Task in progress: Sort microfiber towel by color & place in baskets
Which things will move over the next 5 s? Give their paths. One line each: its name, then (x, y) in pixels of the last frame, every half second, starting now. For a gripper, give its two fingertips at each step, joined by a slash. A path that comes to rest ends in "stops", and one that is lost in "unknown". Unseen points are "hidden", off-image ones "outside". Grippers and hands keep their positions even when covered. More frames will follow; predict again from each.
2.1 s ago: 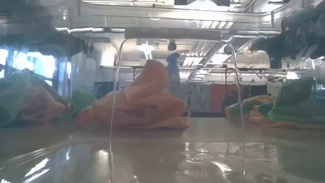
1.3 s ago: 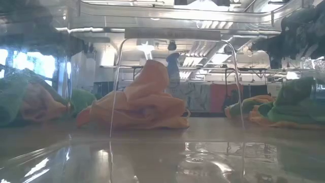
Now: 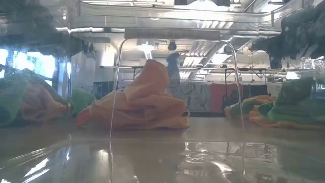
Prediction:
left gripper: (85, 48)/(82, 46) (85, 48)/(82, 46) (95, 31)/(91, 29) (110, 42)/(107, 41) (112, 73)/(114, 69) (105, 98)/(128, 80) (104, 100)/(139, 79) (104, 101)/(139, 79) (99, 101)/(134, 85) (98, 103)/(121, 96) (98, 104)/(105, 102)

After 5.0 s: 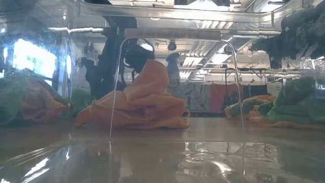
green microfiber towel: (88, 102) (91, 90) (77, 68) (82, 48) (86, 29) (84, 28) hidden hidden hidden hidden hidden
left gripper: (98, 104)/(105, 102) (90, 71)/(94, 70) (77, 37)/(82, 36) outside outside outside outside outside outside outside outside

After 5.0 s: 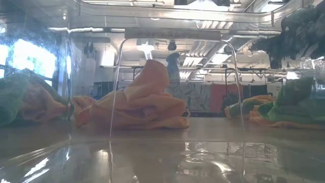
left gripper: outside outside outside outside outside outside (131, 23)/(136, 20) (126, 28)/(137, 24) (80, 26)/(103, 18) (57, 28)/(71, 14) (55, 28)/(74, 15)
right gripper: (249, 49)/(253, 50) (249, 49)/(253, 50) (249, 49)/(253, 50) (249, 49)/(253, 50) (249, 49)/(253, 50) (249, 49)/(253, 50) (248, 40)/(252, 41) (231, 21)/(240, 23) (198, 9)/(214, 10) (151, 6)/(166, 8) (147, 48)/(170, 56)

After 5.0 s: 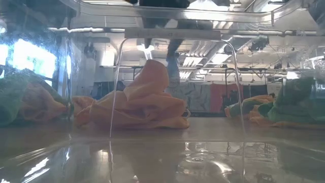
orange microfiber towel: (144, 102) (144, 104) (144, 101) (143, 74) (144, 26) hidden hidden (112, 69) (154, 90) (172, 94) (175, 94)
left gripper: (55, 28)/(74, 15) (55, 29)/(74, 19) (55, 29)/(74, 19) (55, 29)/(74, 20) (54, 30)/(74, 21) (53, 31)/(73, 23) (53, 32)/(73, 24) outside outside outside outside
right gripper: (147, 48)/(170, 56) (145, 74)/(168, 79) (153, 70)/(164, 66) (149, 3)/(155, 1) outside outside outside outside outside outside outside

